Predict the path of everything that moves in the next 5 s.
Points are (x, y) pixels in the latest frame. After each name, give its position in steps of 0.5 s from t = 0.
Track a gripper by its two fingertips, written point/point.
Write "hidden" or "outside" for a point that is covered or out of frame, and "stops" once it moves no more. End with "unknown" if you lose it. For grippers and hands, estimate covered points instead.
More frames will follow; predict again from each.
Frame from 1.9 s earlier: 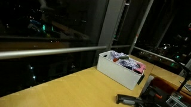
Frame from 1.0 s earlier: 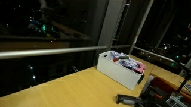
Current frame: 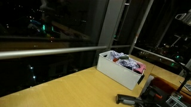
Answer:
lavender patterned garment: (124, 61) (124, 61) (124, 61) (123, 61) (123, 62) (121, 56) (118, 44) (115, 32) (108, 37) (99, 47) (90, 57)
pink garment: (139, 68) (139, 68) (139, 68) (139, 69) (138, 69) (138, 63) (138, 51) (138, 39) (133, 42) (126, 49) (120, 56)
dark navy garment: (131, 69) (131, 69) (131, 69) (131, 69) (131, 70) (129, 66) (125, 58) (121, 49) (113, 57) (104, 69) (95, 82)
gripper: (168, 47)/(164, 50) (148, 44)/(144, 47) (137, 54)/(132, 56) (131, 63)/(127, 65) (131, 69)/(127, 70) (129, 65)/(128, 65) (131, 50)/(130, 50) (126, 30)/(126, 29) (113, 24)/(113, 23) (104, 42)/(103, 42) (104, 45)/(103, 45)

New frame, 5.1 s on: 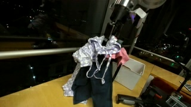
lavender patterned garment: (89, 58) (86, 68) (83, 79) (80, 87) stops
pink garment: (119, 56) (115, 69) (110, 82) (107, 92) stops
dark navy garment: (94, 83) (95, 90) (95, 97) (95, 103) stops
brown plush animal: (125, 70) (125, 70) (125, 70) (125, 70) (125, 70) (125, 70) (125, 70) (124, 64) (122, 50) (120, 39) (118, 39)
peach printed shirt: hidden hidden hidden hidden hidden hidden hidden (118, 65) (116, 60) (112, 62) (109, 68)
gripper: (105, 46)/(104, 46) (105, 48)/(102, 47) (117, 46)/(113, 47) (130, 53)/(126, 55) (132, 64)/(128, 66) (127, 71)/(123, 73) (125, 74)/(122, 76) (121, 66)/(121, 66) (117, 48)/(117, 48) (108, 39)/(108, 39) (101, 34)/(101, 34)

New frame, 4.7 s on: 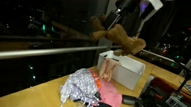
brown plush animal: (119, 37) (117, 41) (114, 49) (109, 65) (102, 86) (101, 88) stops
gripper: (103, 37)/(103, 37) (100, 38)/(100, 38) (102, 47)/(100, 48) (109, 47)/(105, 48) (113, 49)/(109, 50) (121, 52)/(117, 54) (124, 53)/(121, 55) (122, 53)/(118, 56) (117, 60)/(114, 63) (115, 68)/(111, 71) (113, 70)/(110, 71)

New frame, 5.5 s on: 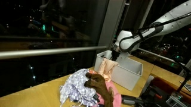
peach printed shirt: (107, 69) (107, 64) (102, 47) (99, 49) (97, 58) (91, 79) (90, 84) stops
gripper: (110, 66)/(110, 66) (109, 50)/(109, 50) (106, 29)/(106, 29) (103, 6)/(103, 6) (108, 22)/(108, 22) (115, 33)/(113, 34) (124, 44)/(121, 45) (121, 55)/(118, 58) (116, 61)/(112, 65) (113, 68)/(110, 71) (113, 73)/(109, 76)

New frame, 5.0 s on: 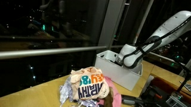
white towel: hidden hidden hidden (120, 56) (121, 41) (118, 45) (114, 61) (109, 77) (108, 80) stops
gripper: (113, 73)/(109, 76) (112, 74)/(110, 76) (113, 71)/(113, 72) (118, 56)/(118, 56) (120, 33)/(120, 34) (113, 46)/(113, 46) (113, 55)/(111, 58) (119, 47)/(116, 48) (121, 47)/(118, 48) (117, 57)/(114, 59) (113, 63)/(109, 66)

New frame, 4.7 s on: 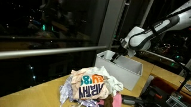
white textured towel: hidden hidden hidden hidden (104, 54) (103, 43) (97, 44) (99, 60) (101, 77) (102, 84) (102, 84)
gripper: (116, 59)/(112, 61) (113, 65)/(109, 68) (110, 68)/(108, 69) (109, 63)/(109, 63) (109, 49)/(108, 50) (109, 30)/(109, 30) (111, 15)/(110, 15) (116, 39)/(115, 40) (119, 40)/(118, 41) (123, 34)/(121, 35) (120, 39)/(119, 41)

